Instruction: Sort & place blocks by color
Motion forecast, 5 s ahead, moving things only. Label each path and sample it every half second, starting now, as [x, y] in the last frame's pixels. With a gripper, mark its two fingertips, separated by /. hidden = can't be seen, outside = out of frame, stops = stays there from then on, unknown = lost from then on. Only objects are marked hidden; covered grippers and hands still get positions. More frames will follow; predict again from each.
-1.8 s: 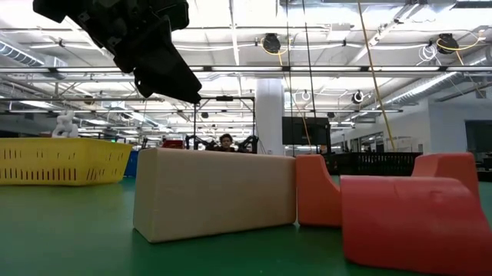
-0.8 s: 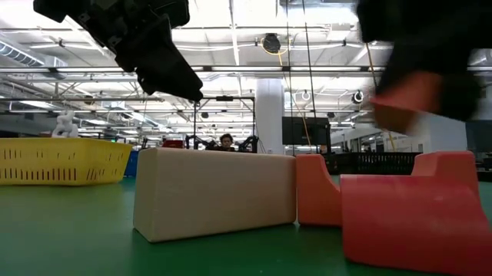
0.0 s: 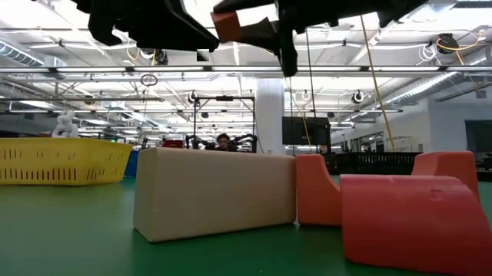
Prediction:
small orange block: [227, 25] [225, 18] [223, 14] [222, 17] [221, 10] [219, 5] [218, 2] hidden hidden hidden hidden
robot's left gripper: [220, 45]/[216, 49] [220, 37]/[221, 41] [219, 29]/[217, 36] [228, 17]/[233, 15] [232, 4]/outside [233, 1]/outside outside outside [197, 13]/outside outside outside
robot's right gripper: [215, 28]/[220, 46] [213, 22]/[217, 41] [211, 19]/[214, 38] [211, 23]/[214, 42] [210, 7]/[212, 27] [210, 2]/[211, 23] outside/[211, 24] outside outside/[260, 28] [263, 6]/[265, 43] outside/[256, 31]

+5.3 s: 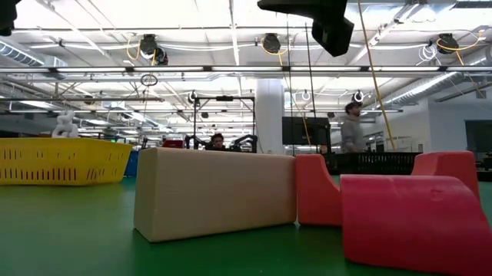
beige rectangular block: [214, 193] [214, 193] [214, 193] [214, 193] [214, 193] [227, 191] [228, 192] [208, 147] [184, 96] [167, 112] [162, 125]
orange arch block: [388, 192] [388, 192] [388, 192] [388, 192] [388, 192] [400, 196] [417, 194] stops
robot's left gripper: outside outside [132, 38]/outside [162, 111]/[127, 84] [206, 136]/[170, 121] [254, 162]/[260, 133] [219, 200]/[220, 219] [231, 177]/[227, 181] [192, 94]/[188, 92] [164, 113]/[169, 114] [156, 133]/[164, 134]
robot's right gripper: outside/[259, 23] outside/[256, 5] outside/[257, 10] outside/[258, 13] outside/[258, 13] outside/[257, 11] stops

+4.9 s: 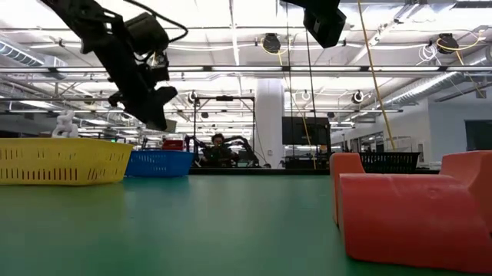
robot's left gripper: [157, 128]/[165, 129] [156, 136]/[168, 136] [179, 123]/[190, 120] [163, 94]/[155, 76] [155, 61]/[121, 18] [189, 89]/[153, 52] [248, 89]/[218, 48] [326, 85]/[336, 39] [332, 99]/[348, 60] [331, 133]/[348, 122] [340, 160]/[362, 162]

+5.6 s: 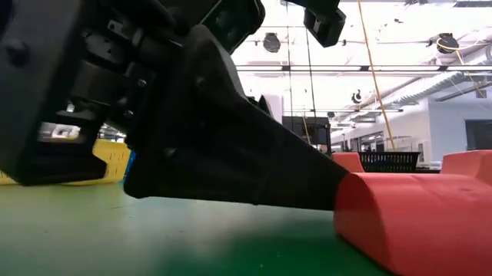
orange arch block: [419, 194] [418, 194] [399, 152] [333, 88] [159, 51] [126, 73] [99, 80] hidden hidden hidden hidden
robot's left gripper: [338, 179]/[350, 196] [350, 167]/[356, 175] [351, 167]/[355, 172] [281, 88]/[273, 80] [144, 41]/[131, 28] [116, 78]/[110, 68] [94, 79]/[82, 67] outside outside outside outside

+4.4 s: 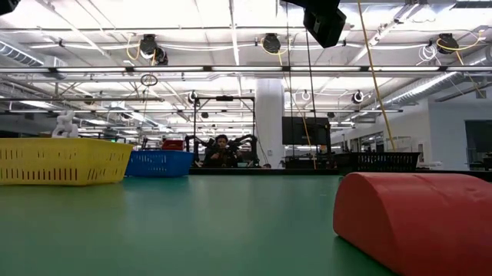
robot's left gripper: outside outside outside [67, 42]/outside [149, 64]/[100, 21] [187, 87]/[142, 54] [216, 105]/[179, 86] [203, 121]/[163, 105] [202, 134]/[171, 135] [179, 127]/[143, 124] [169, 130]/[125, 128]
robot's right gripper: outside/[257, 9] outside/[257, 9] outside/[257, 9] outside/[256, 9] outside/[256, 9] outside/[256, 9] outside outside outside [365, 49]/[458, 148] [386, 140]/outside

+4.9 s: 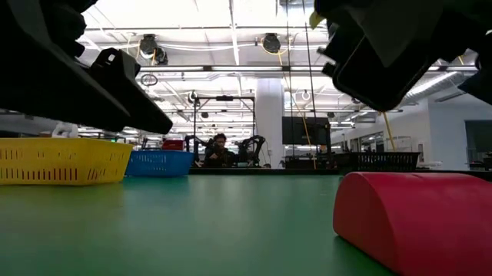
red half-cylinder block: [421, 224] [421, 224] [429, 212] [341, 221] [308, 225] [311, 222] [306, 217] [282, 211] [257, 205] [246, 198] [253, 191]
robot's left gripper: [170, 128]/[126, 124] [166, 137]/[121, 140] [163, 142]/[117, 149] [162, 143]/[116, 151] [159, 147]/[107, 154] [156, 148]/[100, 154] [159, 148]/[109, 149] [174, 133]/[133, 122] [177, 128]/[138, 113] stops
robot's right gripper: [385, 122]/outside [327, 161]/[436, 212] [328, 230]/outside [263, 220]/[329, 266] [270, 235]/[286, 248] [213, 194]/[247, 233] [217, 147]/[249, 207] [236, 127]/[244, 154] [242, 271]/[242, 230] [221, 227]/[237, 207] [219, 71]/[242, 97]

